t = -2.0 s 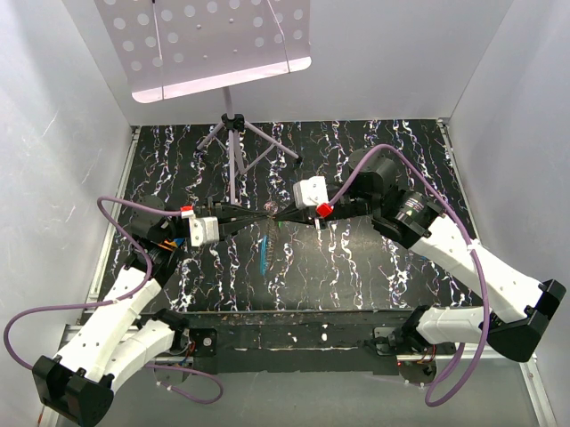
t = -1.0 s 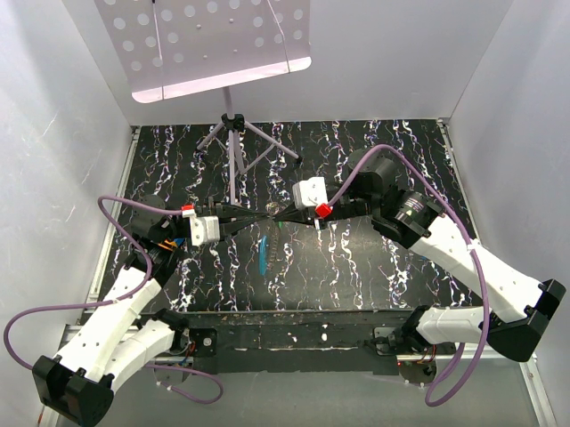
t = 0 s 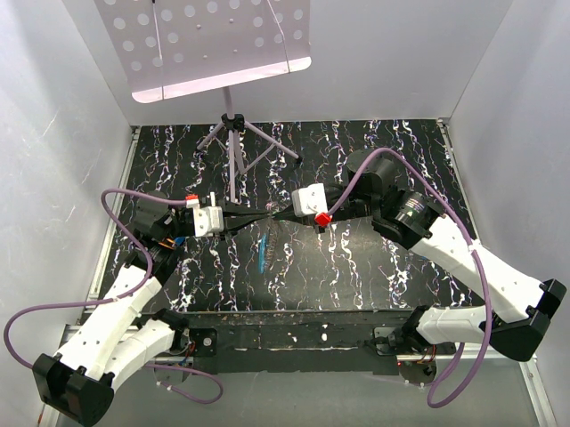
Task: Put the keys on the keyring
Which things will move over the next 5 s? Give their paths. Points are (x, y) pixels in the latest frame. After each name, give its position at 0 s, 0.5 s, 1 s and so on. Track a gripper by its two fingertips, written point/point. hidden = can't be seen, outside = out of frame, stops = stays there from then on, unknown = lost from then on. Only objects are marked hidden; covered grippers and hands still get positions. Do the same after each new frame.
large keyring with blue grip: (267, 238) (268, 237) (269, 235) (269, 232) (266, 224) (261, 214) (259, 210) (264, 216) (269, 223) (272, 226) (273, 232)
key with green tag: (277, 218) (275, 216) (274, 215) (272, 213) (269, 207) (267, 198) (267, 196) (273, 204) (278, 213) (280, 217) (279, 217)
robot's left gripper: (270, 212)/(270, 214) (269, 210)/(270, 212) (269, 208)/(269, 210) (267, 201)/(268, 204) (262, 194)/(262, 195) (258, 183)/(259, 185) (263, 193)/(263, 195) (272, 202)/(273, 204) stops
robot's right gripper: (271, 218)/(271, 218) (272, 216)/(272, 216) (272, 216)/(272, 216) (272, 211)/(272, 211) (269, 205)/(269, 205) (264, 205)/(264, 201) (287, 212)/(286, 190) (281, 216)/(279, 200) (276, 209)/(275, 198) (275, 207)/(275, 201) (275, 205)/(275, 204)

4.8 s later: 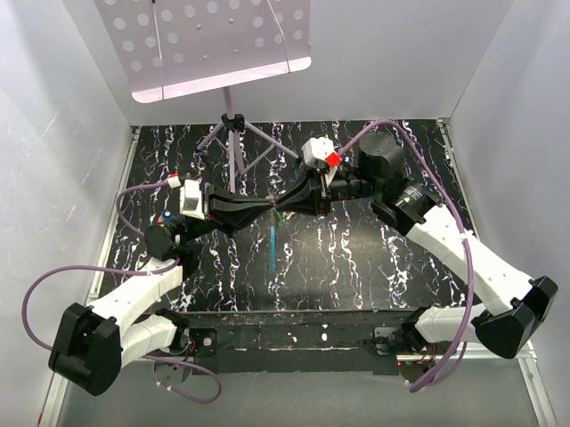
large keyring with blue grip: (273, 231) (273, 234) (295, 237) (309, 242) (310, 242) (311, 239) (310, 238) (309, 239) (309, 238) (305, 226) (299, 218)
key with green tag: (280, 217) (279, 218) (299, 221) (315, 228) (316, 228) (315, 227) (314, 226) (315, 226) (314, 224) (308, 207) (306, 197)
robot's left gripper: (271, 200)/(271, 202) (271, 201)/(272, 203) (262, 188)/(268, 220) (277, 190)/(284, 212) (298, 205)/(301, 216) (308, 209)/(309, 216) (308, 213)/(309, 218) (309, 216)/(310, 219) (310, 216)/(310, 217) (297, 208)/(298, 210) (298, 187)/(298, 188)
robot's right gripper: (275, 206)/(274, 203) (275, 205)/(275, 205) (289, 211)/(289, 211) (314, 221)/(314, 221) (313, 214)/(313, 214) (312, 214)/(312, 214) (311, 214)/(311, 214) (311, 215)/(311, 215) (312, 215)/(312, 214) (325, 208)/(322, 195) (314, 191)/(310, 179)

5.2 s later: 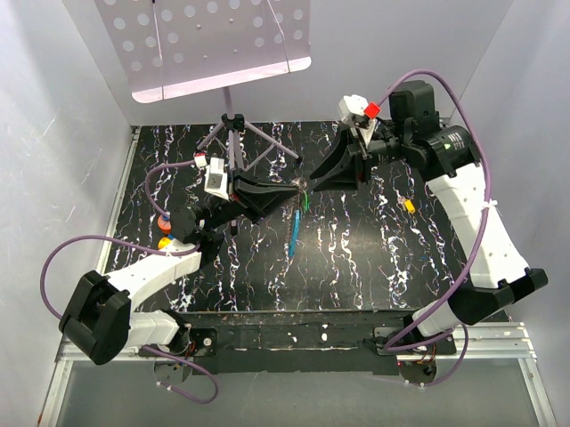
large keyring with blue grip: (297, 217) (299, 218) (300, 218) (294, 217) (292, 218) (295, 219) (297, 221) (297, 225) (300, 231) (308, 241) (305, 245)
key with green tag: (305, 198) (305, 198) (305, 199) (303, 202) (302, 204) (303, 205) (303, 205) (304, 209) (307, 216) (312, 229) (309, 231)
robot's left gripper: (297, 187)/(298, 188) (298, 188)/(298, 189) (297, 187)/(297, 189) (296, 189)/(296, 190) (295, 189)/(295, 191) (295, 190)/(295, 192) (295, 190)/(295, 192) (293, 191)/(294, 194) (275, 181)/(281, 204) (281, 192)/(287, 203) (297, 206)/(301, 212)
robot's right gripper: (311, 187)/(308, 177) (305, 187)/(304, 182) (304, 188)/(304, 188) (303, 195)/(303, 195) (308, 191)/(305, 183) (304, 192)/(301, 183) (300, 194)/(299, 190) (299, 193)/(299, 193) (302, 203)/(302, 203) (309, 218)/(309, 218) (306, 220)/(306, 220)

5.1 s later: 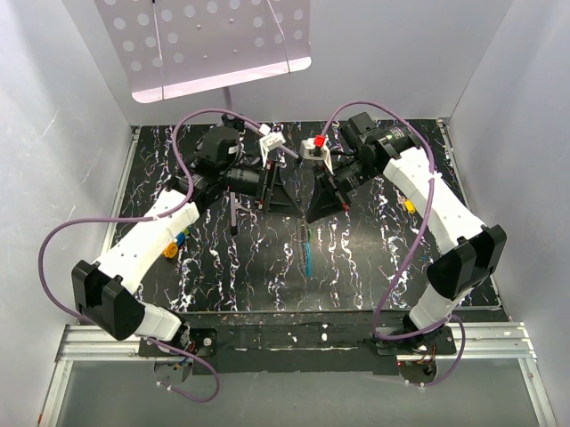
large keyring with blue grip: (304, 246) (302, 246) (303, 247) (304, 248) (293, 235) (297, 204) (297, 206) (297, 204) (296, 207) (292, 211) (291, 209)
key with green tag: (308, 231) (308, 232) (307, 232) (309, 233) (295, 218) (301, 184) (304, 185) (305, 187) (304, 192) stops
robot's left gripper: (299, 210)/(303, 214) (303, 219)/(306, 221) (304, 220)/(305, 221) (303, 222)/(304, 223) (289, 205)/(289, 207) (294, 174)/(295, 175) stops
robot's right gripper: (306, 220)/(306, 220) (306, 220)/(306, 220) (306, 220)/(306, 220) (307, 221)/(306, 217) (320, 189)/(316, 178) (317, 189)/(312, 179) (310, 175)/(308, 167) (302, 177)/(302, 176) (301, 178)/(301, 178) (299, 187)/(298, 184) (300, 185)/(298, 180)

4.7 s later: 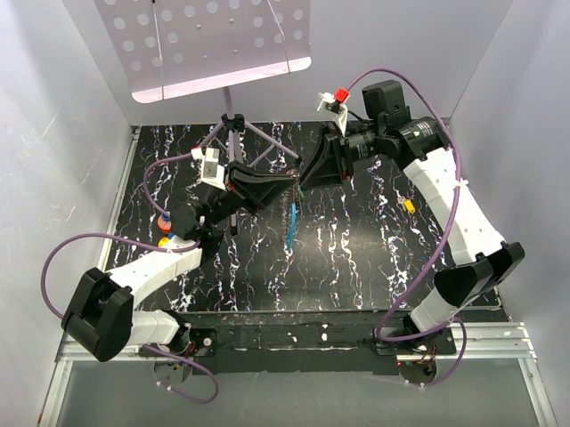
large keyring with blue grip: (290, 209) (291, 208) (293, 209) (294, 209) (301, 220) (307, 232) (305, 238) (304, 238) stops
key with green tag: (300, 192) (299, 193) (300, 193) (299, 194) (305, 206) (312, 221) (307, 226) stops
robot's left gripper: (294, 176)/(294, 178) (294, 176)/(294, 178) (294, 176)/(294, 178) (294, 176)/(294, 177) (281, 171)/(282, 190) (285, 199)/(285, 210) (298, 214)/(301, 219) (294, 216)/(298, 221) (293, 211)/(297, 216) (299, 215)/(302, 218) (301, 216)/(302, 217)
robot's right gripper: (300, 186)/(298, 181) (299, 183)/(298, 179) (300, 181)/(299, 177) (296, 181)/(296, 181) (300, 192)/(300, 192) (308, 210)/(308, 210) (303, 214)/(303, 214) stops

